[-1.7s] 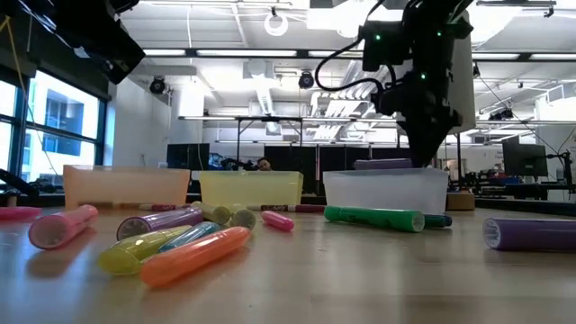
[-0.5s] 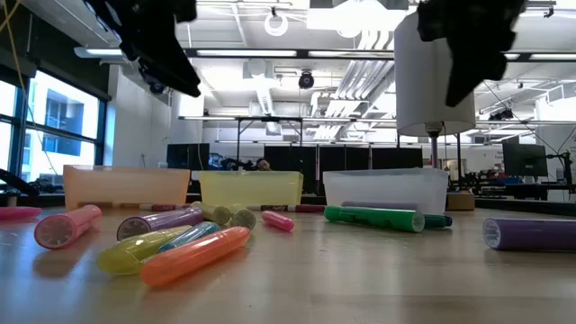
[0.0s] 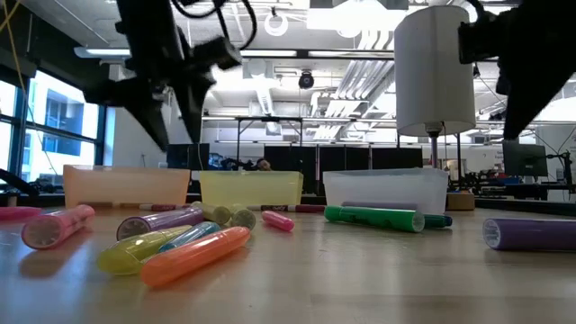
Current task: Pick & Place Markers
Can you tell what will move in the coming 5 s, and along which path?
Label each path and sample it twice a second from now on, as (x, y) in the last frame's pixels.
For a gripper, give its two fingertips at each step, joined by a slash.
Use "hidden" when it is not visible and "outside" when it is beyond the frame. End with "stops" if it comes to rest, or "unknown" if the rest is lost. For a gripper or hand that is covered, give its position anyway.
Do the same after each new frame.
white marker with black cap: hidden hidden (153, 220) (146, 200) (140, 158) (137, 126) (127, 156) (118, 187) (112, 205) stops
robot's left gripper: (165, 154)/(192, 147) (152, 207)/(183, 205) (148, 222)/(166, 222) (148, 213)/(154, 213) (138, 132)/(142, 132) (133, 131)/(133, 131) (132, 162)/(132, 163) (131, 153)/(132, 153) (133, 96)/(133, 96) (90, 82)/(89, 82) (109, 74)/(109, 74)
robot's right gripper: (510, 141)/(510, 141) (516, 149)/(516, 149) (512, 147)/(512, 147) (498, 143)/(498, 143) (452, 126)/(452, 126) (410, 107)/(410, 107) (394, 117)/(394, 117) (386, 113)/(386, 113) (392, 116)/(392, 116) (377, 99)/(377, 99) (397, 124)/(397, 124)

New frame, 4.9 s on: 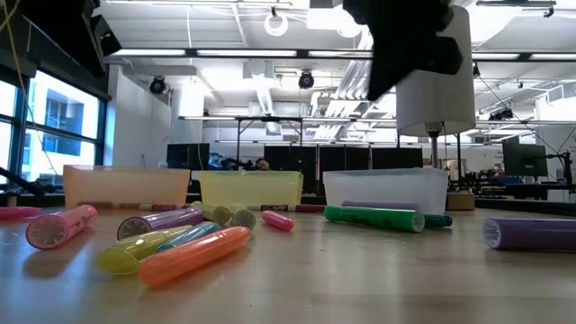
marker with blue cap: (434, 220) (434, 220) (434, 220) (441, 220) (449, 220) (441, 206) (375, 134) (309, 61) (257, 4) (260, 6) (264, 7)
robot's left gripper: (104, 73)/(104, 73) (110, 73)/(110, 73) (104, 72)/(104, 72) (103, 72)/(103, 72) (104, 72)/(104, 72) (126, 79)/(125, 79) (235, 39)/(239, 20) outside outside outside outside
robot's right gripper: (375, 105)/(375, 105) (423, 190)/(423, 190) (402, 194)/(408, 194) (406, 215)/(411, 213) (434, 238)/(438, 236) (465, 220)/(466, 219) (398, 70)/(399, 72) outside outside outside outside

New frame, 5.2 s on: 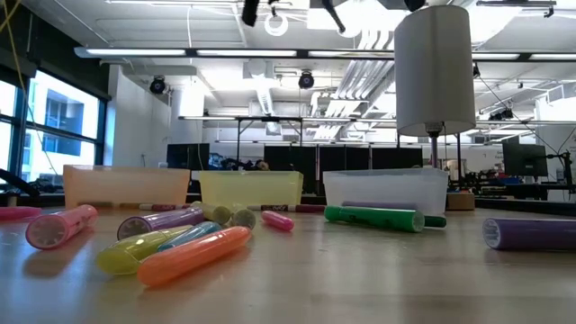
marker with blue cap: (251, 9) (184, 85) (137, 141) (119, 193) (117, 204) stops
pink highlighter: (14, 213) (14, 213) (14, 213) (14, 213) (14, 213) (14, 213) (14, 213) (14, 213) (14, 213) (86, 164) (229, 95)
robot's left gripper: outside (210, 78)/(211, 77) (140, 150)/(141, 150) (135, 167)/(137, 167) (150, 118)/(156, 116) (109, 93)/(116, 90) (2, 164)/(6, 164) outside outside (95, 163)/(96, 162) (234, 99)/(235, 98)
robot's right gripper: outside (362, 31)/(366, 39) (370, 73)/(378, 81) (362, 69)/(371, 78) (397, 108)/(401, 111) (432, 122)/(433, 123) (434, 121)/(434, 121) (423, 114)/(423, 114) (415, 109)/(415, 109) (414, 108)/(414, 108) (401, 98)/(401, 98)

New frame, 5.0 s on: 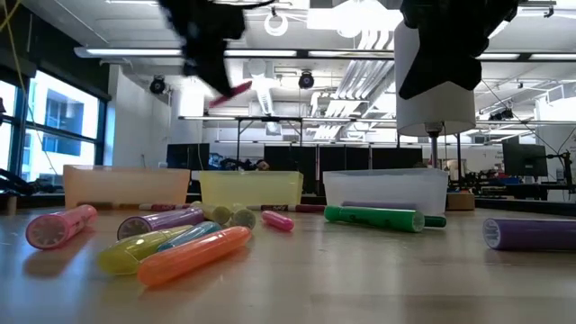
pink highlighter: (229, 95) (242, 150) (250, 184) hidden hidden hidden hidden hidden hidden hidden hidden
thick green marker: (374, 218) (374, 218) (374, 218) (374, 218) (374, 218) (374, 218) (374, 218) (374, 218) (358, 209) (337, 197) (357, 104)
robot's left gripper: (234, 99)/(235, 98) (254, 162)/(254, 162) (248, 175)/(250, 175) (253, 133)/(256, 131) (231, 153)/(231, 153) (134, 150)/(134, 150) (116, 93)/(116, 93) (111, 83)/(111, 83) stops
robot's right gripper: (401, 98)/(401, 98) (395, 96)/(395, 96) (397, 98)/(397, 98) (401, 99)/(401, 99) (406, 99)/(406, 100) (350, 59)/(350, 59) (353, 135)/(353, 135) (376, 195)/(386, 194) (392, 234)/(403, 233) (348, 203)/(356, 204) (370, 114)/(375, 114)

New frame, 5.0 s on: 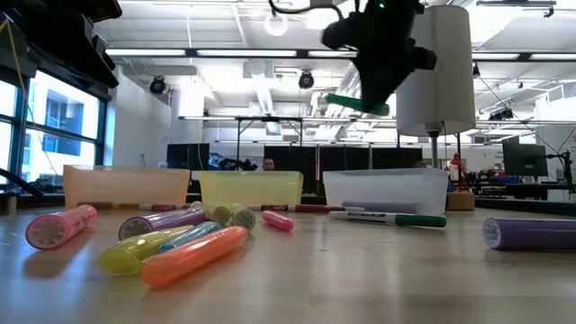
thick green marker: (357, 104) (393, 148) (394, 170) (394, 193) (394, 206) stops
purple highlighter: hidden hidden hidden hidden hidden hidden hidden hidden hidden (94, 59) (211, 86)
robot's left gripper: (115, 81)/(115, 81) (117, 81)/(117, 81) (120, 82)/(120, 82) (131, 87)/(128, 79) (151, 91)/(145, 80) (123, 106)/(111, 98) outside outside outside (117, 50)/(116, 47) (223, 84)/(222, 84)
robot's right gripper: (370, 114)/(375, 114) (409, 154)/(413, 152) (417, 168)/(423, 164) (407, 129)/(414, 129) (428, 112)/(435, 116) (495, 171)/(498, 173) (505, 171)/(506, 173) (497, 168)/(499, 169) (500, 169)/(501, 171) (495, 165)/(496, 168) (472, 155)/(475, 158)

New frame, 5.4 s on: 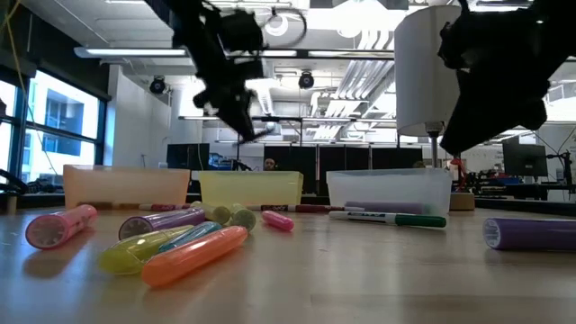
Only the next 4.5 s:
white marker with green cap: (388, 218) (388, 218) (388, 218) (388, 218) (388, 218) (388, 218) (388, 218) (386, 218) (380, 217) (373, 214)
robot's left gripper: (252, 140)/(251, 140) (254, 169)/(251, 172) (251, 162)/(249, 165) (280, 107)/(280, 106) (240, 124)/(240, 124) (164, 121)/(164, 121) (126, 116)/(126, 116) (125, 114)/(125, 114) (126, 113)/(126, 113) (176, 84)/(172, 73)
robot's right gripper: (441, 150)/(447, 154) (417, 147)/(424, 152) (415, 148)/(422, 152) (427, 154)/(433, 159) (431, 156)/(436, 161) (386, 115)/(386, 115) (364, 166)/(366, 166) (377, 216)/(385, 214) (385, 244)/(387, 244) (298, 140)/(300, 141)

